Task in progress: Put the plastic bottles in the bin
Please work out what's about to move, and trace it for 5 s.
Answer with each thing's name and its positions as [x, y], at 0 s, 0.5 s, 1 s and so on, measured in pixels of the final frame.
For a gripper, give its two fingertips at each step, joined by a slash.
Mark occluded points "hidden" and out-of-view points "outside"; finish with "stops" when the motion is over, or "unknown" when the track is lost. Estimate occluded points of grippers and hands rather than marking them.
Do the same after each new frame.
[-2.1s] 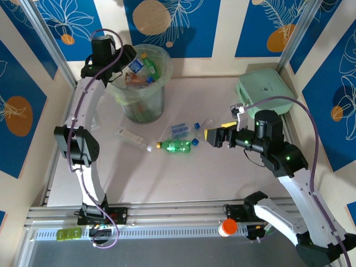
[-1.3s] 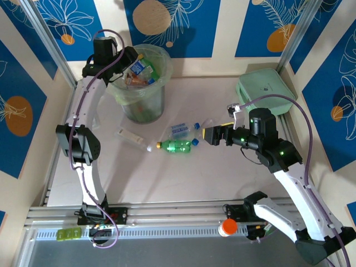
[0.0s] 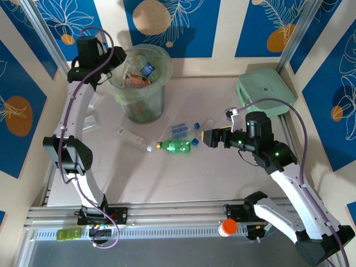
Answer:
clear bottle with white cap: [133, 139] [133, 139] [133, 139] [133, 139] [133, 139] [133, 139] [132, 139] [132, 138] [135, 121] [136, 78] [134, 61]
left gripper: [107, 66]/[125, 58] [132, 74]/[145, 69] [133, 76]/[147, 73] [128, 101]/[143, 99] [118, 140]/[132, 130] [121, 147]/[134, 132] [123, 144]/[132, 132] [125, 140]/[132, 131] [128, 120]/[137, 113] [129, 80]/[139, 73] [125, 62]/[134, 55]
right gripper: [201, 136]/[216, 129] [202, 136]/[216, 129] [203, 136]/[217, 130] [205, 134]/[217, 130] [206, 134]/[217, 131] [206, 133]/[217, 130] [206, 133]/[217, 130] [204, 135]/[215, 132] [197, 140]/[211, 135] stops

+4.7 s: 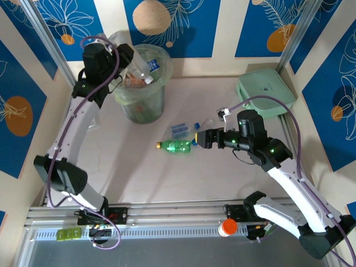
clear bottle with white cap: [132, 57] [135, 65] [136, 69] [127, 64] [133, 67] [133, 68] [132, 70] [132, 72] [135, 73] stops
left gripper: [124, 60]/[133, 53] [126, 63]/[135, 56] [128, 67]/[137, 58] [118, 61]/[128, 53] [113, 69]/[130, 53] [114, 68]/[129, 55] [115, 66]/[127, 57] [115, 64]/[124, 59] [118, 65]/[124, 61] [122, 65]/[129, 62] [132, 68]/[138, 65]

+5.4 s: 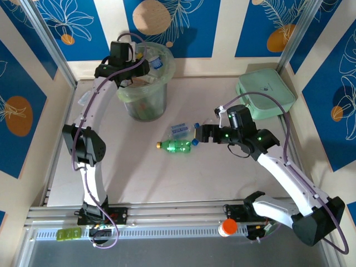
clear bottle with red and blue label: [204, 131] [204, 131] [204, 131] [204, 131] [204, 131] [206, 131] [205, 133] [201, 137] [201, 141] [187, 115] [159, 73]
left gripper: [141, 71]/[147, 68] [144, 92]/[150, 91] [148, 116]/[153, 117] [148, 127]/[154, 129] [148, 129]/[154, 130] [158, 132]/[164, 135] [177, 136]/[186, 140] [193, 136]/[203, 141] [199, 139]/[206, 143] [186, 114]/[194, 117] [157, 75]/[165, 73]
right gripper: [196, 134]/[206, 131] [204, 132]/[204, 125] [213, 129]/[200, 117] [216, 130]/[200, 116] [213, 132]/[201, 120] [214, 128]/[205, 120] [212, 127]/[204, 120] [207, 129]/[198, 124] [210, 134]/[197, 126] [227, 131]/[211, 122] [234, 127]/[222, 121]

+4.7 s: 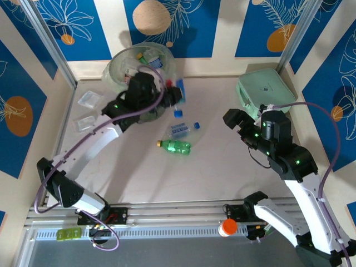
clear bottle with red and blue label: [175, 91] [145, 57] [138, 71] [136, 76] [136, 78] stops
left gripper: [175, 93]/[182, 93] [142, 60]/[150, 56] [133, 73]/[141, 66] [132, 75]/[142, 66] [133, 75]/[145, 64] [134, 77]/[148, 65] [137, 89]/[151, 82] [139, 102]/[151, 99] [136, 115]/[147, 114] [135, 119]/[146, 118] [137, 119]/[149, 120]
right gripper: [236, 126]/[224, 120] [232, 129]/[220, 122] [232, 128]/[220, 121] [229, 128]/[217, 122] [226, 129]/[213, 123] [223, 131]/[209, 123] [215, 134]/[201, 120] [207, 136]/[194, 118] [198, 133]/[189, 117] [195, 131]/[190, 122] [197, 121]/[191, 112]

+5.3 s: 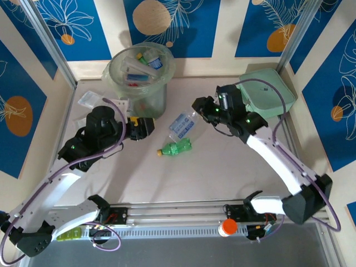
clear bottle with light blue label: [184, 124] [187, 140] [190, 156] [192, 160] [190, 150] [170, 102] [150, 58] [147, 63] [150, 63] [151, 63] [154, 63]
left gripper: [141, 120]/[155, 123] [161, 132]/[170, 139] [180, 145]/[186, 155] [189, 149]/[194, 159] [188, 142]/[193, 149] [168, 102]/[174, 102] [147, 61]/[155, 56] [140, 62]/[151, 54] [137, 58]/[153, 50] [132, 51]/[141, 45] [146, 53]/[153, 49]
right gripper: [200, 113]/[192, 107] [199, 125]/[195, 118] [197, 137]/[197, 130] [197, 139]/[198, 133] [199, 135]/[202, 130] [203, 128]/[214, 125] [206, 132]/[217, 130] [207, 134]/[219, 133] [205, 134]/[216, 133] [200, 134]/[212, 134] [196, 135]/[203, 134]

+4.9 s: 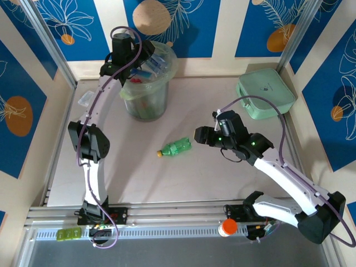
green bottle with yellow cap: [175, 147] [175, 147] [175, 147] [175, 148] [176, 149] [178, 141] [178, 137] [178, 140] [179, 144] [152, 89] [137, 55]
left gripper: [147, 53]/[154, 49] [143, 54]/[149, 50] [132, 94]/[138, 91] [124, 130]/[130, 128] [122, 131]/[129, 129] [137, 132]/[148, 132] [159, 135]/[172, 141] [170, 139]/[181, 145] [176, 142]/[182, 146] [150, 90]/[157, 89] [134, 57]/[142, 52]
right gripper: [194, 135]/[206, 135] [203, 136]/[192, 129] [204, 143]/[186, 127] [192, 148]/[177, 129] [187, 154]/[175, 139] [188, 143]/[178, 132] [186, 135]/[179, 127] [187, 138]/[177, 131] [192, 143]/[176, 135] [214, 136]/[204, 130] [212, 138]/[201, 130]

